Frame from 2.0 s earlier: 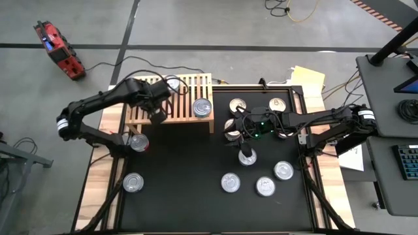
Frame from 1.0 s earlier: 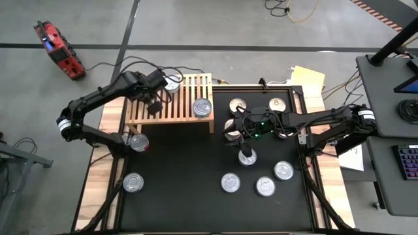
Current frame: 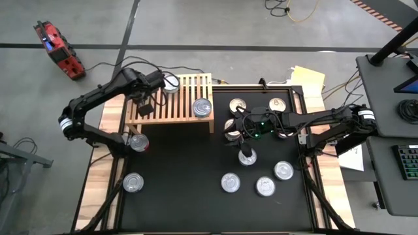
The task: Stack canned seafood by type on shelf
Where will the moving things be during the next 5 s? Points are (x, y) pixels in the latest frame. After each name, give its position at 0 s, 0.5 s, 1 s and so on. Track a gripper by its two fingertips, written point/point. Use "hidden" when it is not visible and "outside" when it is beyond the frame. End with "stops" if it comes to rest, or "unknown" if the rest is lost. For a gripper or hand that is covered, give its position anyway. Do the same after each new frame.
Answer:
red-labeled silver can: (140, 143) (140, 143) (140, 143) (140, 143) (140, 143) hidden hidden hidden hidden hidden (180, 172)
left gripper: (146, 78)/(140, 100) (146, 78)/(140, 99) (155, 95)/(150, 118) (162, 133)/(155, 156) (157, 153)/(144, 172) (151, 139)/(138, 158) (148, 137)/(136, 154) (155, 142)/(145, 158) (169, 152)/(160, 169) (177, 159)/(168, 176) (180, 163)/(171, 180)
right gripper: (230, 112)/(223, 132) (230, 112)/(223, 132) (230, 114)/(224, 134) (231, 122)/(226, 141) (231, 132)/(228, 150) (231, 134)/(228, 152) (231, 134)/(227, 152) (231, 134)/(227, 152) (231, 134)/(227, 152) (230, 137)/(226, 154) (229, 140)/(225, 157)

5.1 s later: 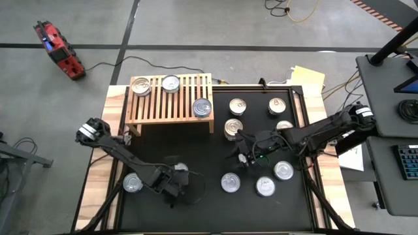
right gripper: (229, 141)/(225, 158) (219, 153)/(218, 167) (204, 168)/(208, 175) (195, 171)/(199, 176) (193, 172)/(196, 177) (191, 173)/(194, 178) (191, 173)/(194, 178) (191, 173)/(194, 178) (190, 173)/(193, 179) stops

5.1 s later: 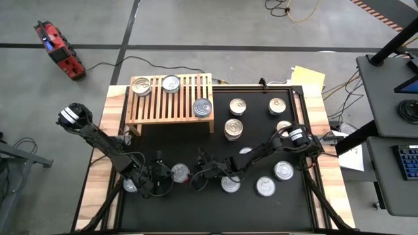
red-labeled silver can: (180, 173) (180, 173) (180, 173) (180, 174) (180, 174) (180, 176) (180, 176) (180, 176) (182, 175) (191, 171) (202, 153)
left gripper: (180, 164)/(178, 182) (180, 164)/(178, 182) (180, 164)/(178, 183) (180, 164)/(178, 183) (179, 165)/(177, 183) (179, 167)/(178, 184) (180, 167)/(178, 184) (179, 168)/(177, 184) (178, 167)/(176, 184) (177, 169)/(177, 177) (182, 162)/(182, 171)
right gripper: (188, 175)/(191, 181) (188, 175)/(190, 181) (187, 176)/(190, 181) (187, 176)/(189, 181) (185, 177)/(188, 182) (179, 179)/(184, 182) (177, 180)/(182, 178) (176, 180)/(181, 174) (178, 179)/(183, 174) (188, 175)/(191, 168) (199, 157)/(201, 150)

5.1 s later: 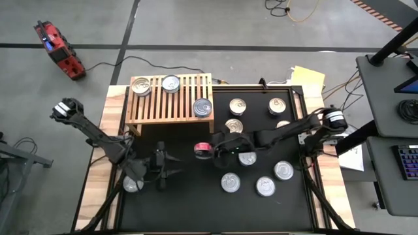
red-labeled silver can: (203, 151) (204, 155) (205, 158) (202, 159) (200, 160) (197, 156) (192, 150) (188, 145) (190, 147) (192, 144) (196, 141)
left gripper: (183, 161)/(183, 170) (188, 160)/(188, 169) (192, 157)/(194, 168) (196, 154)/(198, 168) (196, 155)/(198, 167) (194, 154)/(195, 163) (189, 150)/(189, 156) (186, 146)/(184, 150) (188, 148)/(186, 151) (186, 144)/(187, 151) (176, 129)/(182, 144)
right gripper: (201, 155)/(202, 148) (202, 159)/(202, 152) (203, 162)/(202, 155) (200, 164)/(200, 156) (200, 165)/(199, 155) (203, 163)/(203, 153) (208, 160)/(209, 157) (209, 156)/(212, 160) (195, 146)/(198, 153) (192, 144)/(195, 150) (196, 141)/(197, 146)

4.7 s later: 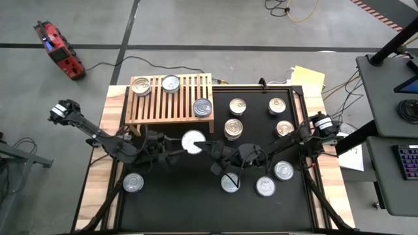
red-labeled silver can: (193, 142) (198, 140) (192, 131) (185, 120) (176, 112) (173, 100) (175, 93) (177, 90) (176, 94) (174, 98) (173, 102)
left gripper: (183, 139)/(187, 151) (170, 121)/(177, 138) (158, 115)/(166, 131) (150, 110)/(157, 127) (146, 107)/(152, 124) (144, 106)/(150, 122) stops
right gripper: (193, 143)/(195, 148) (199, 138)/(199, 144) (193, 128)/(194, 135) (186, 116)/(186, 124) (177, 108)/(177, 116) (174, 97)/(175, 105) (175, 89)/(176, 98) (177, 86)/(178, 95) (176, 90)/(177, 99) (175, 94)/(175, 103) (174, 98)/(174, 106)

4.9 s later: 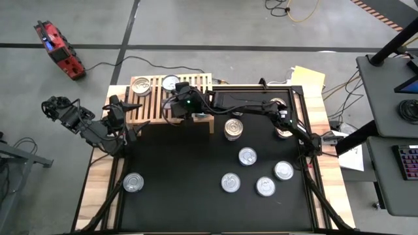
left gripper: (142, 105)/(150, 121) (142, 105)/(150, 121) (142, 105)/(150, 121) (142, 105)/(150, 121) (145, 108)/(151, 123) (149, 112)/(152, 124) (158, 116)/(158, 121) (164, 103)/(160, 117) (149, 86)/(147, 107) (146, 80)/(140, 102) (145, 78)/(140, 99)
right gripper: (174, 97)/(174, 106) (174, 101)/(174, 109) (174, 104)/(175, 112) (175, 104)/(176, 114) (183, 99)/(182, 114) (194, 96)/(190, 114) (209, 97)/(200, 115) (215, 99)/(207, 116) stops

